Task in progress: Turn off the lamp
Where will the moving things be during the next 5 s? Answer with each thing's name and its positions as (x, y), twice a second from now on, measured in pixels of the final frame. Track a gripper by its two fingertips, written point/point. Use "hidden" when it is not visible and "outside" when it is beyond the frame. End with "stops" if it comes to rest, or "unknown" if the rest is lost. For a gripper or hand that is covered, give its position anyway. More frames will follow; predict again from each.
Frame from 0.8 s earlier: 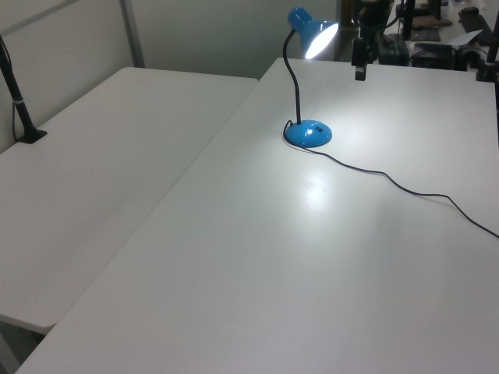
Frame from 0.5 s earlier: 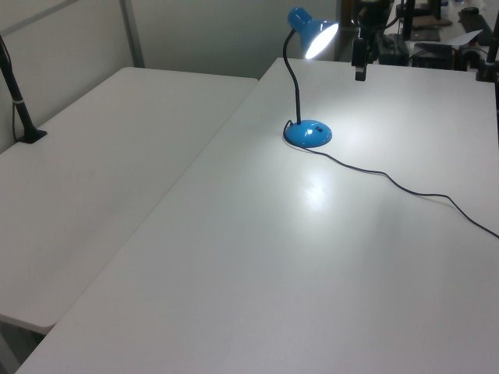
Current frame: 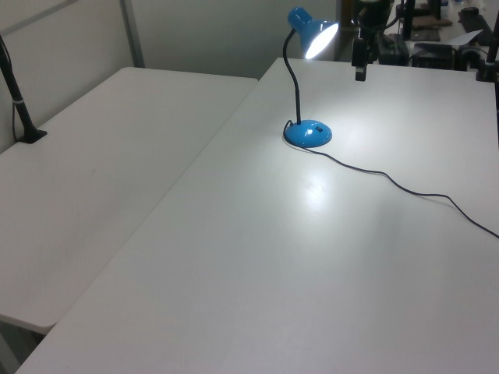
gripper: (372, 61)/(361, 80) (372, 61)/(361, 80) (368, 71)/(364, 79) (366, 76)/(366, 76) (361, 81)/(361, 81) (353, 99)/(353, 99) (346, 105)/(346, 106) (334, 118)/(333, 118) (326, 126)/(326, 127) stops

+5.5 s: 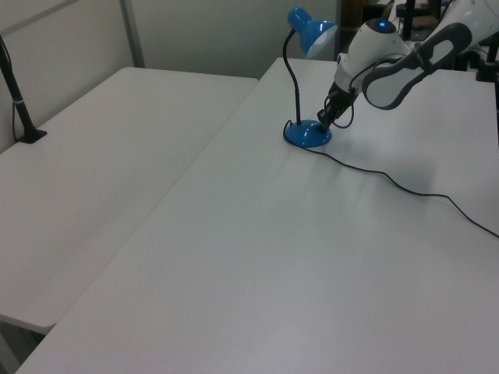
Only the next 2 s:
gripper: (323, 130)/(323, 130) (323, 130)/(322, 130) (333, 127)/(331, 128) (340, 124)/(336, 128) (350, 100)/(344, 110)

